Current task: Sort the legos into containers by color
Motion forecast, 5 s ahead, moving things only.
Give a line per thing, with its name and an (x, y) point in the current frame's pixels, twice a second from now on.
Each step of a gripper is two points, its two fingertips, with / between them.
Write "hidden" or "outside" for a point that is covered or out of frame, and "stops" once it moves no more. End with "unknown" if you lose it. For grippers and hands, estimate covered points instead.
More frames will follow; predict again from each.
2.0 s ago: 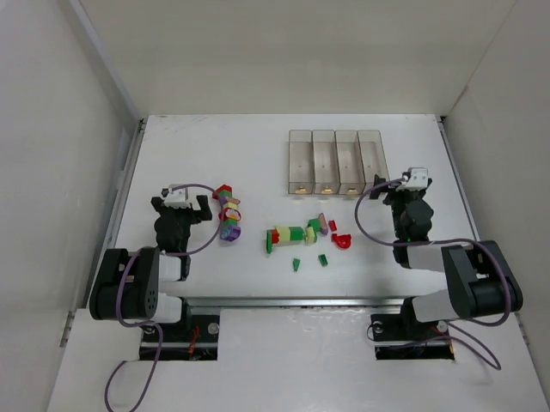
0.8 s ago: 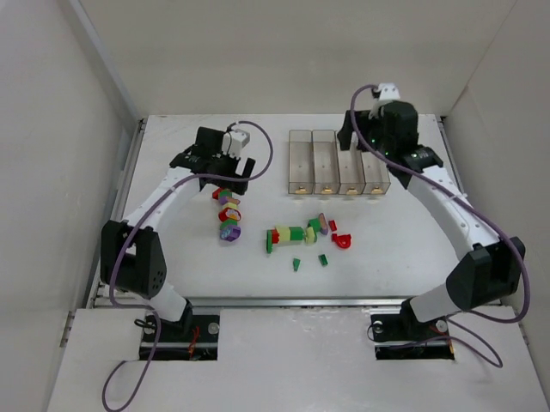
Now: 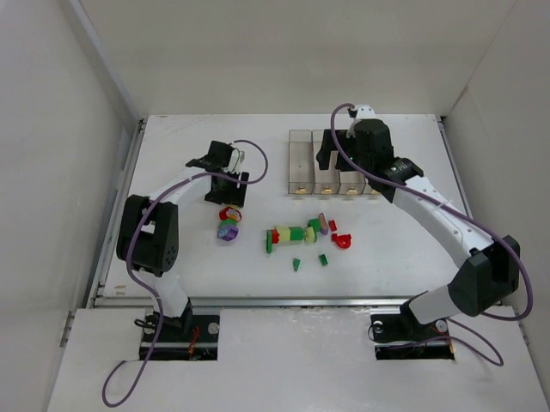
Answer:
red sloped brick: hidden hidden hidden (257, 175) (262, 168) (267, 162) (273, 157) (284, 161) (308, 157) (348, 141) (351, 143)
green square brick: hidden hidden hidden hidden hidden hidden (267, 165) (277, 167) (300, 164) (338, 147) (341, 149)
purple curved brick: hidden hidden hidden hidden hidden hidden hidden hidden (294, 165) (332, 148) (335, 150)
lime square brick: (230, 207) hidden hidden hidden hidden hidden hidden hidden hidden (278, 168) (295, 172)
red flower brick: (229, 215) (225, 215) (215, 245) stops
green square brick: (228, 224) (225, 226) (225, 243) stops
robot's left gripper: (223, 202)/(242, 206) (228, 207)/(239, 209) (229, 205)/(240, 209) (240, 182)/(247, 193) (258, 171)/(262, 185) (258, 168)/(263, 182) (256, 167)/(260, 179) (244, 180)/(250, 190) (252, 183)/(256, 192) (277, 168)/(279, 177) (295, 155)/(298, 164)
robot's right gripper: (318, 155)/(346, 154) (318, 155)/(347, 154) (318, 155)/(347, 152) (298, 154)/(319, 145) (280, 159)/(291, 153) (275, 163)/(281, 161) (272, 165)/(274, 164) (287, 161)/(290, 162) (305, 162)/(309, 163) (343, 144)/(349, 145) (346, 146)/(353, 147)

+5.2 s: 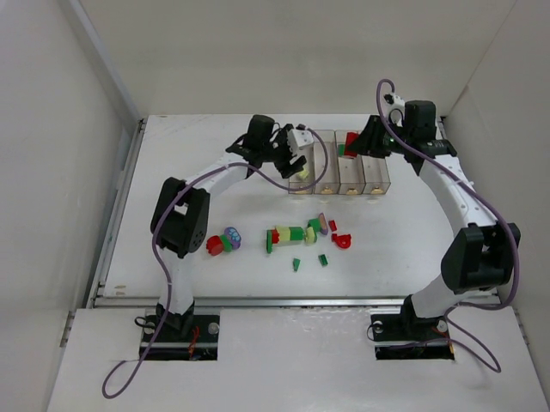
red sloped brick: (352, 144) (340, 145) (314, 153) (307, 156) (324, 149) (337, 150) (331, 163) (323, 177) stops
green square brick: (342, 150) (329, 152) (308, 159) hidden hidden hidden hidden hidden hidden hidden hidden
purple curved brick: (336, 151) (322, 153) (300, 160) hidden hidden hidden hidden hidden hidden hidden hidden
robot's left gripper: (296, 149)/(303, 168) (289, 139)/(295, 163) (298, 147)/(300, 179) (300, 160)/(301, 170) (290, 163)/(291, 174) (279, 167)/(282, 176) (277, 166)/(280, 175) (280, 169)/(282, 179) (288, 166)/(290, 177) (287, 166)/(289, 177) (283, 166)/(286, 176)
robot's right gripper: (347, 147)/(354, 148) (345, 145)/(352, 145) (309, 160)/(313, 158) (304, 161)/(308, 159) (320, 155)/(325, 155) (335, 146)/(342, 146) (323, 166)/(336, 166) (317, 149)/(333, 145) (289, 164)/(296, 158) (284, 168)/(288, 164) (280, 168)/(283, 166)

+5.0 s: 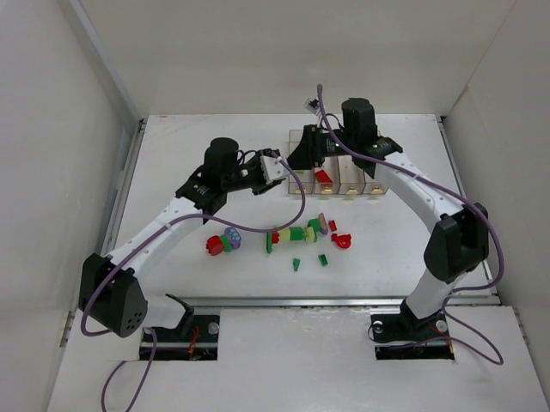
green square brick: hidden hidden (350, 154) (352, 177) hidden hidden hidden hidden hidden (352, 177) (352, 177)
purple curved brick: hidden hidden hidden (286, 179) (291, 180) (291, 181) (294, 174) (311, 165) (335, 167) (360, 169) (371, 171)
robot's left gripper: (283, 166)/(286, 176) (282, 168)/(286, 178) (282, 171)/(286, 181) (285, 175)/(288, 185) (297, 179)/(297, 190) (297, 180)/(297, 191) (298, 169)/(296, 204) (272, 157)/(286, 187) (256, 157)/(275, 184) (267, 173)/(277, 204) (247, 177)/(257, 208)
robot's right gripper: (280, 168)/(283, 166) (322, 149)/(326, 149) (347, 152)/(356, 153) (339, 158)/(359, 154) (302, 193)/(308, 167) (292, 194)/(294, 180) (291, 189)/(294, 178) (354, 158)/(363, 155) (379, 160)/(389, 160) (371, 164)/(390, 163) (356, 150)/(386, 143)

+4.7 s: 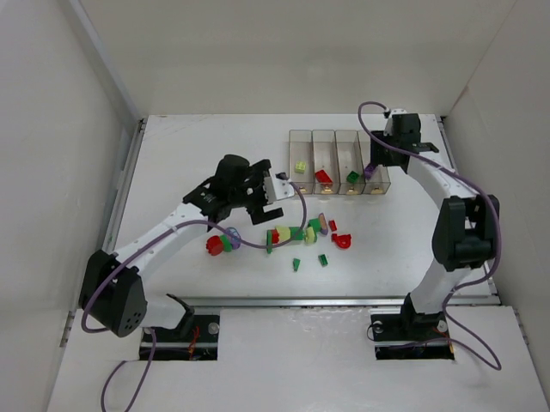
green square brick: (225, 243) (225, 243) (225, 243) (227, 244) hidden hidden hidden hidden (334, 140) (349, 146) (355, 151)
purple rounded printed brick: (233, 238) (233, 238) (233, 238) (235, 240) hidden hidden (281, 151) (282, 150) (331, 140) (356, 143) (362, 148)
robot's left gripper: (268, 178)/(276, 211) (227, 195)/(238, 224) (214, 227)/(220, 256) (216, 238)/(218, 247) (221, 230)/(223, 238) (244, 169)/(249, 178) (266, 160)/(271, 170) (266, 160)/(271, 170) (262, 176)/(267, 186) (262, 178)/(267, 187) (271, 176)/(276, 185)
robot's right gripper: (372, 160)/(391, 159) (355, 147)/(386, 139) (332, 162)/(360, 150) (331, 162)/(360, 150) (329, 163)/(357, 151) (309, 143)/(333, 126) (280, 153)/(293, 142) (277, 157)/(282, 154) (325, 137)/(331, 136) (362, 141)/(371, 141) (358, 145)/(366, 145)

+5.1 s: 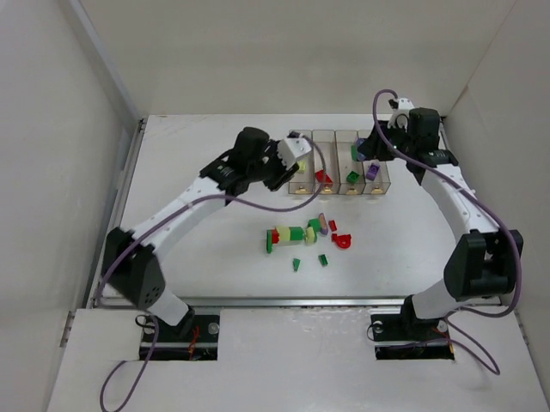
green square brick: (355, 152) (367, 149) (370, 151) (349, 158) (328, 171) (325, 174) (318, 174) (303, 174) (298, 174) stops
purple rounded printed brick: (363, 149) (375, 146) (376, 148) (358, 155) (339, 167) (338, 164) (350, 150) (371, 143) (369, 148) (370, 147) hidden
robot's left gripper: (285, 168)/(290, 177) (319, 157)/(325, 163) (323, 146)/(339, 164) (324, 145)/(328, 174) (331, 162)/(328, 189) (332, 175)/(331, 183) (314, 177)/(315, 186) (301, 174)/(303, 182) (297, 174)/(299, 182) (300, 172)/(300, 182) (303, 180)/(302, 190)
robot's right gripper: (359, 148)/(367, 147) (370, 144)/(380, 144) (373, 146)/(382, 146) (353, 155)/(359, 150) (332, 171)/(335, 162) (330, 171)/(333, 161) (347, 149)/(355, 144) (370, 143)/(379, 143) (357, 145)/(383, 141) (312, 179)/(320, 155) (297, 189)/(300, 169)

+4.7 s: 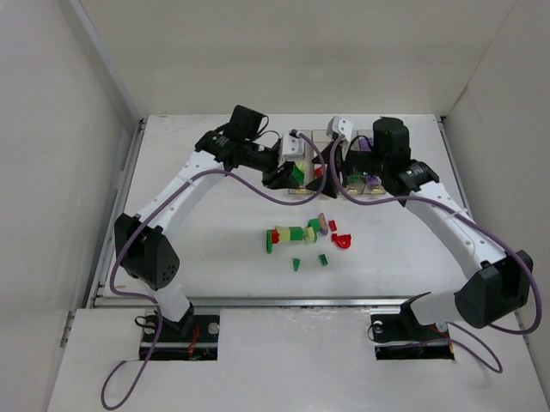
green square brick: (297, 175) (299, 178) (299, 179) (298, 180) (316, 168) hidden (348, 158) (350, 168) (352, 178) stops
purple rounded printed brick: (369, 148) hidden hidden hidden (370, 176) stops
robot's left gripper: (300, 176)/(299, 185) (303, 181)/(302, 190) (302, 182)/(301, 191) (302, 182)/(301, 192) (300, 165)/(302, 196) (260, 147)/(282, 171) (254, 149)/(276, 173) (240, 121)/(265, 146) (283, 201)/(287, 232) (285, 217)/(290, 243) (285, 224)/(288, 235)
robot's right gripper: (305, 185)/(311, 161) (297, 187)/(300, 171) (298, 186)/(300, 174) (299, 188)/(301, 178) (312, 177)/(316, 168) (344, 158)/(353, 156) (345, 145)/(365, 143) (354, 129)/(385, 122) (340, 161)/(367, 150) stops

